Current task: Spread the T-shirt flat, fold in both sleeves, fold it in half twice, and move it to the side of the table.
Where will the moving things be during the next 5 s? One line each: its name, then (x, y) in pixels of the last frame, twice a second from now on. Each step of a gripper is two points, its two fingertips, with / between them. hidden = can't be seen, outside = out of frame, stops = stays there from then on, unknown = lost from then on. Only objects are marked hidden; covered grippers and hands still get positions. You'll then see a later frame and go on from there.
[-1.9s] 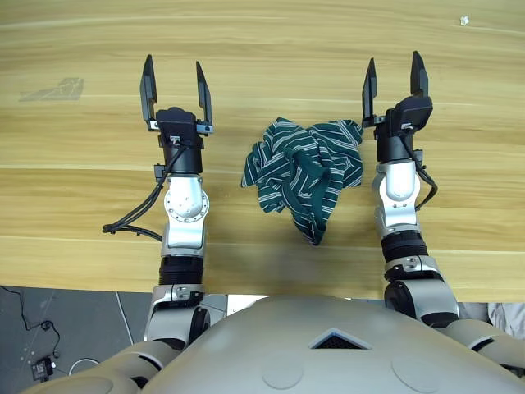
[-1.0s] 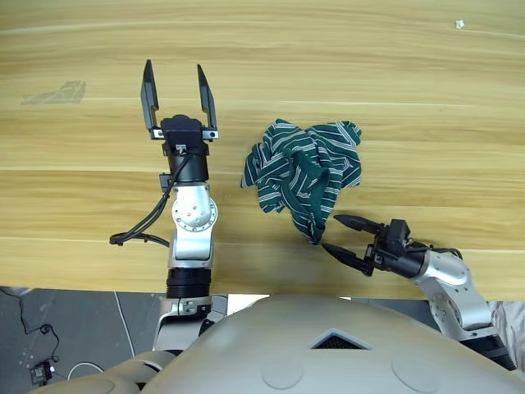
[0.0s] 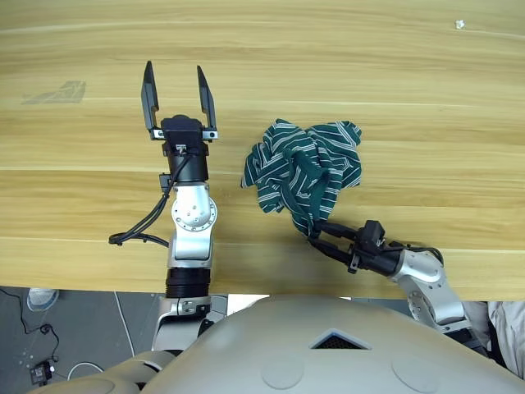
green striped T-shirt: (304, 170) (304, 170) (314, 169) (319, 168) (317, 167) (317, 167) (316, 167) (312, 107) (313, 131) (315, 156) (317, 137)
left gripper: (149, 61)/(199, 66) (149, 62)/(199, 67) (179, 55)/(223, 72) (237, 90)/(258, 121) (290, 136)/(290, 170) (308, 145)/(306, 172) (310, 160)/(310, 163) (261, 20)/(260, 26) (263, 71)/(261, 79) (265, 123)/(262, 132) (266, 154)/(262, 163)
right gripper: (308, 238)/(315, 224) (307, 236)/(308, 231) (356, 201)/(356, 196) (378, 180)/(377, 175) (367, 180)/(366, 175) (363, 178)/(362, 173) (357, 176)/(357, 172) (386, 94)/(389, 88) (386, 105)/(386, 98) (386, 116)/(384, 108) (386, 122)/(382, 114)

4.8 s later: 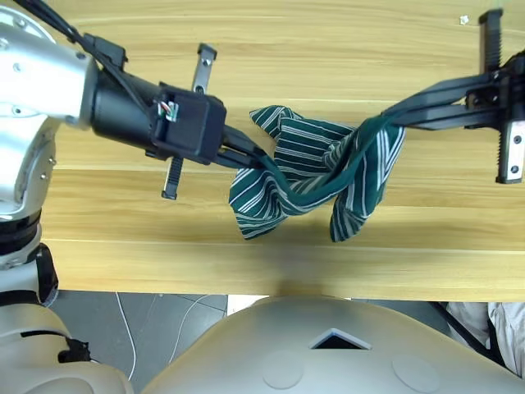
green striped T-shirt: (316, 171) (319, 86) (322, 2) (316, 71) (310, 141) (307, 153) (304, 166) (304, 166) (304, 167) stops
left gripper: (266, 154)/(262, 163) outside outside outside (253, 218)/(251, 223) (236, 178)/(236, 196) (219, 137)/(221, 168) (237, 132)/(238, 158) (220, 134)/(222, 159) (221, 147)/(225, 171) (203, 167)/(208, 189)
right gripper: (386, 122)/(382, 114) outside outside outside (354, 195)/(354, 190) (361, 206)/(360, 194) (368, 218)/(366, 199) (367, 164)/(371, 148) (374, 170)/(376, 155) (379, 172)/(380, 157) (388, 175)/(389, 158)

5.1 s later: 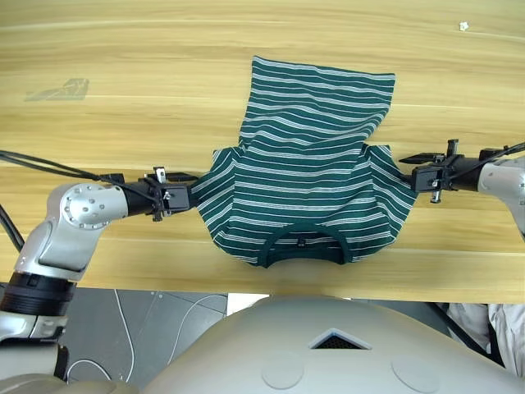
green striped T-shirt: (310, 165) (315, 169) (320, 171) (326, 173) stops
left gripper: (200, 178)/(203, 199) (202, 185)/(206, 208) (192, 172)/(201, 195) (188, 157)/(203, 177) (209, 182)/(227, 190) (195, 200)/(211, 197) (203, 202)/(218, 197) (212, 202)/(220, 199) (222, 195)/(226, 193) (247, 199)/(251, 198) (279, 213)/(285, 215)
right gripper: (397, 176)/(399, 161) (409, 202)/(410, 185) (425, 191)/(426, 173) (442, 124)/(452, 108) (472, 4)/(498, 0) (504, 0)/(523, 0) (499, 0)/(523, 0) (496, 0)/(523, 0) (494, 0)/(523, 0) (489, 0)/(521, 0) (480, 2)/(514, 0)

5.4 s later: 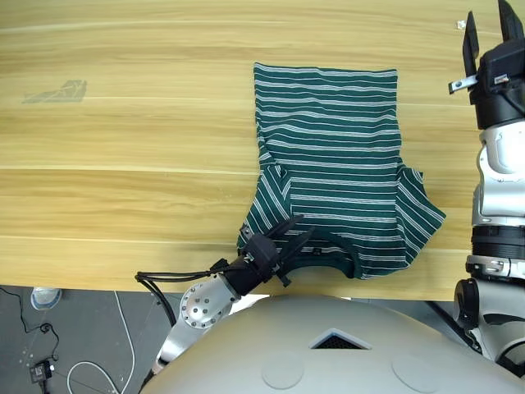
green striped T-shirt: (330, 173) (330, 173) (329, 173) (329, 173) (327, 173) (326, 173) (324, 172) (323, 172) (323, 172) (324, 178) (324, 187)
left gripper: (303, 216)/(314, 229) (94, 131)/(112, 127) (105, 139)/(121, 134) (115, 146)/(131, 142) (125, 147)/(141, 145) (135, 140)/(151, 142) (144, 133)/(162, 139) (191, 184)/(198, 193) (235, 221)/(234, 234) (244, 231)/(243, 244) (241, 247)/(240, 255)
right gripper: (471, 11)/(500, 0) (450, 195)/(458, 186) (442, 194)/(448, 187) (435, 192)/(438, 187) (425, 184)/(430, 175) (412, 165)/(426, 146) (398, 146)/(422, 117) (400, 182)/(412, 156) (395, 233)/(392, 211) (390, 255)/(386, 237) (393, 270)/(390, 257)

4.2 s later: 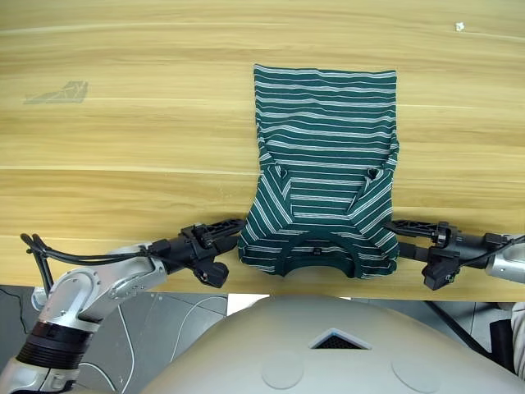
green striped T-shirt: (323, 172) (324, 181) (325, 190) (317, 196) (304, 200) (301, 181) (307, 156) (308, 145) (306, 138) (312, 132) (317, 139)
left gripper: (245, 222)/(244, 237) (243, 237)/(241, 249) (240, 253)/(238, 260) (227, 265)/(226, 271) (209, 275)/(207, 282) (202, 199)/(201, 205) (226, 124)/(228, 129) (214, 86)/(229, 95) (192, 55)/(222, 69) (187, 46)/(227, 63) (195, 55)/(237, 74)
right gripper: (389, 247)/(383, 225) (391, 261)/(388, 245) (394, 275)/(392, 265) (399, 267)/(398, 258) (406, 244)/(406, 232) (399, 196)/(400, 184) (390, 126)/(393, 116) (384, 93)/(393, 79) (378, 71)/(395, 52) (359, 101)/(366, 76) (362, 133)/(368, 111)

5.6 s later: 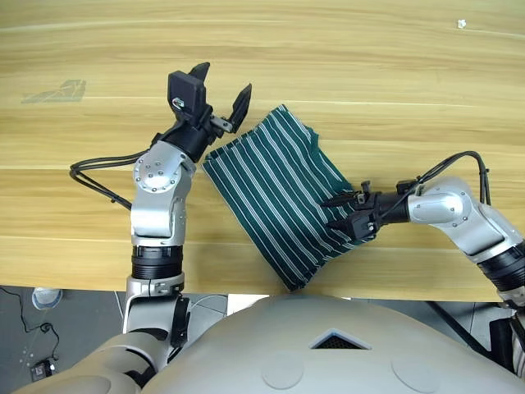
green striped T-shirt: (285, 197) (253, 181) (247, 168) (260, 154) (278, 138) (286, 143) (288, 160) (290, 176) stops
left gripper: (209, 62)/(250, 83) (225, 71)/(265, 93) (220, 67)/(260, 91) (205, 60)/(248, 82) (188, 51)/(234, 71) (183, 56)/(230, 79) (187, 69)/(232, 98) (199, 105)/(235, 140) (230, 190)/(240, 223) (242, 208)/(245, 239) (255, 226)/(250, 254)
right gripper: (326, 225)/(320, 205) (276, 217)/(272, 195) (276, 213)/(274, 189) (286, 181)/(286, 157) (298, 141)/(301, 117) (310, 119)/(317, 94) (322, 109)/(335, 82) (345, 119)/(359, 93) (374, 186)/(374, 170) (362, 204)/(360, 190) (350, 222)/(346, 210)

